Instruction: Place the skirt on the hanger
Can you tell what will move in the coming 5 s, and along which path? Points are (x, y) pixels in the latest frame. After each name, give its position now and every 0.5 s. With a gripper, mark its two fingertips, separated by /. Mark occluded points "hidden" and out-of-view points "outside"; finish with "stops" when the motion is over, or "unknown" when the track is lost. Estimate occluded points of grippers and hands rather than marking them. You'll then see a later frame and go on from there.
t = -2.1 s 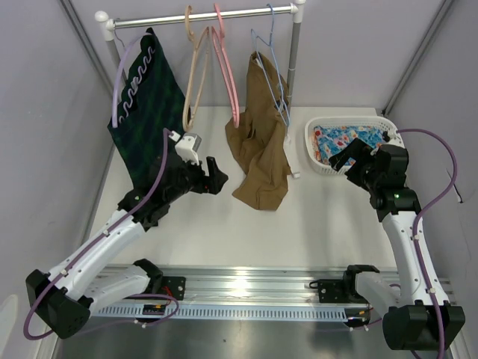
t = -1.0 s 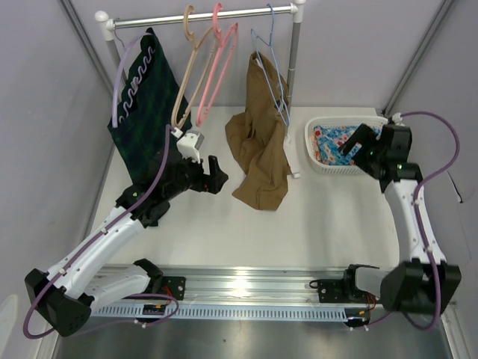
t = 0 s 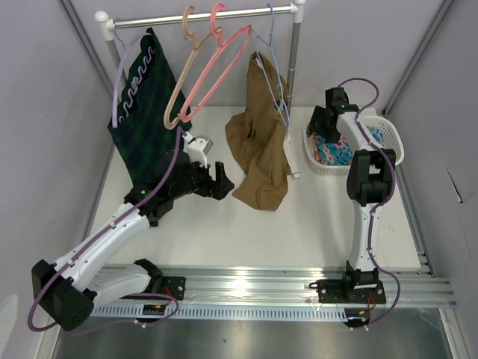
blue floral skirt: (349, 145) (349, 145) (349, 145) (352, 137) (344, 137) (332, 139) (313, 148) (298, 151) (304, 146) (300, 150) (308, 158)
robot's left gripper: (213, 179)/(233, 186) (212, 179)/(233, 185) (212, 179)/(233, 185) (213, 179)/(233, 186) (214, 179)/(234, 186) (215, 179)/(235, 185) (241, 204)/(257, 210) (255, 196)/(270, 201) (262, 189)/(272, 193) (266, 187)/(276, 188) (267, 189)/(275, 186)
robot's right gripper: (311, 136)/(326, 142) (319, 140)/(329, 142) (324, 143)/(325, 143) (352, 112)/(352, 112) (377, 76)/(377, 76) (355, 104)/(355, 104) (333, 109)/(333, 109) (337, 94)/(337, 94) (332, 98)/(332, 98) (336, 96)/(336, 96) (342, 107)/(342, 107)

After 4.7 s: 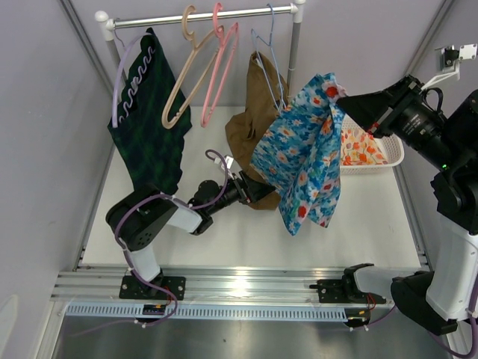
blue floral skirt: (302, 153) (314, 163) (312, 164) (308, 174) (292, 200) (274, 212) stops
robot's left gripper: (265, 188)/(274, 187) (271, 187)/(278, 185) (280, 180)/(287, 180) (279, 166)/(279, 166) (224, 168)/(224, 168) (216, 186)/(216, 186) (217, 175)/(222, 174) (208, 175)/(225, 174) (210, 174)/(225, 177) (199, 88)/(223, 91) (216, 60)/(239, 62)
robot's right gripper: (341, 99)/(341, 99) (341, 111)/(341, 111) (342, 112)/(342, 112) (353, 124)/(353, 124) (347, 174)/(347, 174) (322, 185)/(322, 185) (322, 170)/(330, 178) (326, 161)/(338, 171) (325, 162)/(338, 171) (322, 165)/(335, 172) (321, 166)/(334, 173)

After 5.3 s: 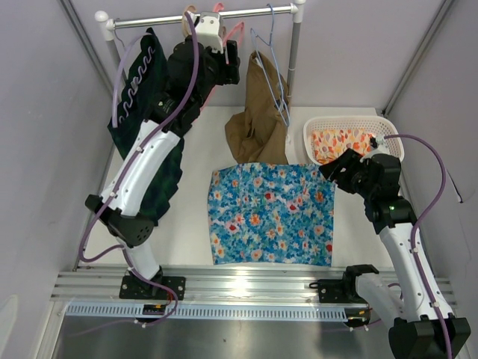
pink plastic hanger: (220, 66) (220, 64) (221, 65) (222, 67) (221, 65) (217, 65) (214, 81) (208, 143) (240, 206) (267, 241) (278, 252)
robot's left gripper: (215, 57)/(238, 60) (214, 62)/(234, 65) (218, 65)/(232, 67) (220, 60)/(224, 60) (220, 55)/(220, 55) (217, 54)/(217, 54) (215, 69)/(215, 69) (205, 130)/(205, 130) (246, 219)/(246, 219) (265, 239)/(265, 239) (274, 247)/(274, 247)
robot's right gripper: (321, 167)/(334, 174) (321, 167)/(334, 174) (322, 168)/(332, 173) (322, 168)/(331, 173) (322, 169)/(331, 173) (322, 169)/(330, 173) (321, 168)/(330, 172) (326, 169)/(335, 173) (325, 184)/(333, 186) (314, 211)/(321, 213) (304, 229)/(312, 231)

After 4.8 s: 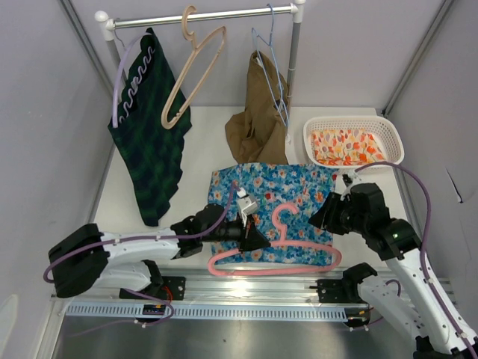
robot's left gripper: (270, 244)/(270, 244) (274, 244)/(274, 244) (271, 243)/(271, 243) (270, 243)/(270, 243) (268, 240)/(268, 240) (267, 240)/(267, 240) (266, 231)/(266, 231) (265, 240)/(265, 240) (267, 245)/(267, 245) stops
robot's right gripper: (309, 220)/(317, 222) (303, 237)/(311, 239) (297, 252)/(309, 254) (293, 252)/(311, 254) (295, 253)/(312, 255) (300, 250)/(300, 250) (299, 241)/(309, 243) (306, 250)/(320, 253) (305, 252)/(320, 255) (305, 252)/(320, 256) (311, 240)/(311, 240)

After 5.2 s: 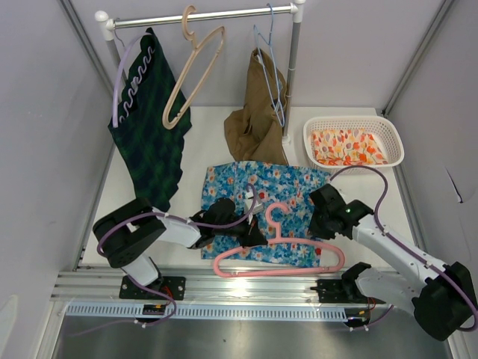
pink plastic hanger: (279, 252) (281, 252) (281, 252) (281, 252) (280, 239) (276, 229) (272, 225) (271, 221) (272, 217) (270, 210) (273, 210)
robot's left gripper: (267, 241)/(267, 241) (269, 242)/(269, 242) (269, 241)/(269, 241) (270, 241)/(270, 241) (269, 230)/(269, 230) (263, 222)/(263, 222) (258, 220)/(258, 220) (256, 216)/(256, 216) (258, 211)/(258, 211) (256, 204)/(256, 204) (260, 205)/(260, 205)
robot's right gripper: (309, 233)/(314, 234) (307, 249)/(318, 252) (307, 254)/(322, 259) (312, 254)/(313, 255) (312, 227)/(313, 227) (324, 224)/(324, 224) (334, 224)/(335, 224) (335, 221)/(336, 221) (328, 222)/(328, 222) (326, 223)/(332, 227) (308, 212)/(322, 217)

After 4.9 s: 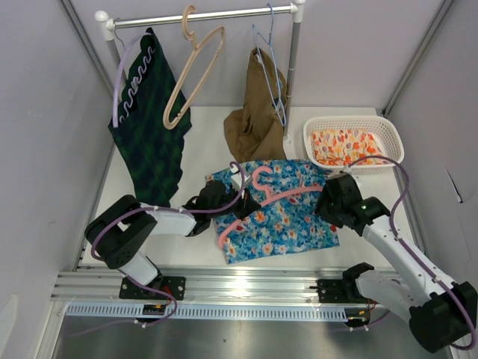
blue floral skirt: (273, 209) (273, 209) (273, 209) (273, 209) (273, 211) (274, 215) (274, 216) (273, 218) (272, 219) (268, 222) (263, 223)
robot's right gripper: (314, 212)/(326, 218) (265, 237)/(279, 235) (226, 250)/(240, 244) (223, 255)/(236, 250) (232, 258)/(233, 257) (237, 270)/(237, 269) (243, 272)/(243, 272) (238, 277)/(244, 273) (239, 260)/(258, 253) (297, 208)/(310, 214) (306, 206)/(317, 213)

